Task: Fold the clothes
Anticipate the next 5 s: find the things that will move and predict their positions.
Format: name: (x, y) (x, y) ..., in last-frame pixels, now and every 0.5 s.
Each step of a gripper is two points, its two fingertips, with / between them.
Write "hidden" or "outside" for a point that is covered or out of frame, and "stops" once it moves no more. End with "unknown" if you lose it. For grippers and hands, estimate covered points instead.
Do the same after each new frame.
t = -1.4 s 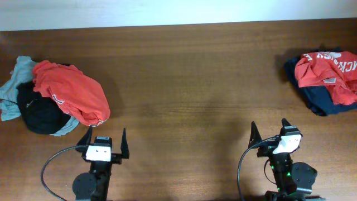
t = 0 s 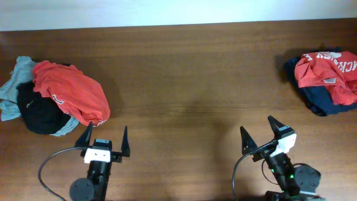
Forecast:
red T-shirt with white print: (74, 92) (74, 92) (74, 92) (73, 90) (73, 86) (73, 82) (107, 54) (174, 68) (162, 75) (158, 74) (162, 72)
robot's left gripper: (91, 123)/(124, 127) (87, 87)/(122, 94) (104, 67)/(132, 72) (46, 89)/(69, 74) (49, 89)/(57, 82) (61, 50)/(61, 50) outside outside outside outside outside
robot's right gripper: (242, 127)/(268, 117) (247, 85)/(268, 80) (243, 75)/(263, 77) (246, 75)/(266, 77) (247, 79)/(269, 82) (247, 79)/(269, 82) (247, 79)/(269, 81) (249, 83)/(272, 83) (227, 91)/(247, 87) (257, 77)/(277, 80) (272, 77)/(292, 84)

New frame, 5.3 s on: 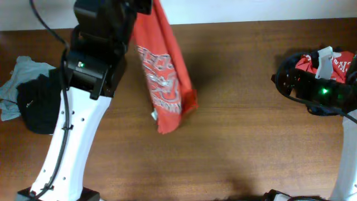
red T-shirt with white print: (164, 71) (150, 74) (137, 77) (165, 85) (166, 86) (167, 87) (167, 87) (167, 87) (168, 87) (166, 84) (169, 77)
robot's left gripper: outside outside outside (203, 26)/(227, 44) (125, 46)/(154, 48) (111, 82)/(134, 79) (123, 85)/(123, 85) (107, 89)/(128, 85) (109, 95)/(125, 90) (116, 86)/(117, 86) (127, 41)/(127, 41)
robot's right gripper: (273, 77)/(292, 83) (273, 77)/(293, 83) (273, 76)/(293, 83) (273, 75)/(294, 81) (251, 69)/(271, 70) (226, 74)/(246, 74) stops

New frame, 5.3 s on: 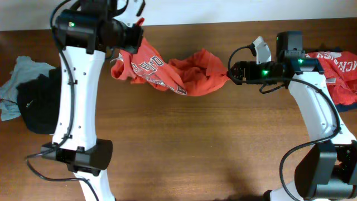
red T-shirt with white print: (172, 71) (173, 81) (172, 90) (171, 99) (171, 99) (171, 99) (172, 99) (184, 96) (212, 95) (217, 94) (211, 96)
robot's left gripper: (138, 37)/(139, 37) (154, 64)/(155, 64) (146, 102)/(162, 107) (154, 80)/(171, 83) (133, 65)/(152, 65) (130, 65)/(149, 65) (130, 65)/(149, 65) (130, 66)/(149, 66) (129, 72)/(147, 72) (155, 88)/(172, 92) (165, 91)/(178, 98)
robot's right gripper: (228, 74)/(248, 74) (225, 73)/(245, 73) (238, 66)/(257, 68) (225, 68)/(246, 68) (207, 74)/(223, 77) (208, 73)/(215, 75) (213, 74)/(213, 74) (282, 56)/(282, 57) (285, 60)/(306, 77) (265, 65)/(288, 77) (265, 66)/(288, 77)

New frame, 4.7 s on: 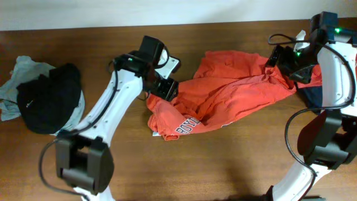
red T-shirt with white print: (217, 94) (207, 98) (197, 101) (187, 104) (186, 104) (185, 104) (184, 104) (184, 104) (186, 106) (182, 117) (180, 119)
robot's left gripper: (162, 87)/(176, 94) (170, 94)/(173, 96) (167, 93)/(167, 93) (153, 99)/(155, 99) (147, 98)/(150, 99) (149, 98)/(161, 100) (152, 95)/(161, 96) (152, 106)/(152, 106) (138, 144)/(138, 144) (160, 178)/(182, 181) (148, 114)/(169, 110)
robot's right gripper: (265, 65)/(288, 77) (265, 65)/(288, 77) (266, 64)/(288, 76) (266, 63)/(288, 75) (265, 64)/(288, 75) (265, 64)/(288, 75) (265, 64)/(288, 75) (265, 63)/(288, 74) (264, 59)/(286, 70) (263, 60)/(284, 71) (249, 70)/(270, 79)

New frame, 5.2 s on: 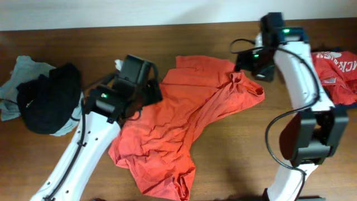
red T-shirt with white print: (179, 120) (179, 120) (179, 120) (179, 120) (181, 122) (189, 124) (202, 129) stops
robot's left gripper: (136, 94)/(156, 87) (124, 91)/(142, 83) (124, 90)/(143, 82) (124, 89)/(143, 82) (125, 84)/(144, 77) (125, 84)/(144, 77) (125, 85)/(144, 80) (132, 83)/(149, 79) (149, 75)/(163, 74) (163, 82)/(173, 82) (167, 83)/(167, 83)
robot's right gripper: (234, 71)/(254, 77) (235, 76)/(250, 82) (237, 80)/(245, 83) (243, 84)/(243, 84) (270, 87)/(270, 87) (294, 93)/(294, 93) (314, 106)/(324, 112) (257, 59)/(285, 63) (229, 67)/(253, 69) (223, 71)/(245, 72) (223, 75)/(236, 76)

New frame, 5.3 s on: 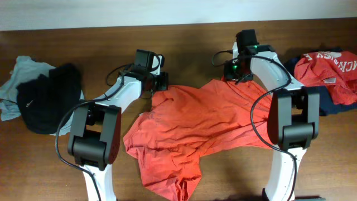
red T-shirt with white print: (203, 131) (202, 130) (185, 110) (180, 89) (190, 76) (188, 98) (184, 104) (186, 89) (185, 88) stops
robot's left gripper: (164, 82)/(164, 82) (164, 82)/(164, 82) (138, 62)/(138, 62) (109, 28)/(109, 28) (76, 18)/(76, 18) (38, 57)/(38, 57) (91, 30)/(91, 30) (117, 36)/(117, 36) (125, 29)/(125, 29) (98, 33)/(124, 30) (104, 56)/(134, 57)
robot's right gripper: (226, 77)/(233, 78) (222, 79)/(223, 79) (247, 45)/(247, 45) (273, 38)/(273, 38) (314, 31)/(314, 31) (356, 73)/(356, 73) (317, 64)/(317, 64) (283, 45)/(284, 45) (266, 31)/(266, 31) (252, 33)/(277, 37) (253, 53)/(280, 58)

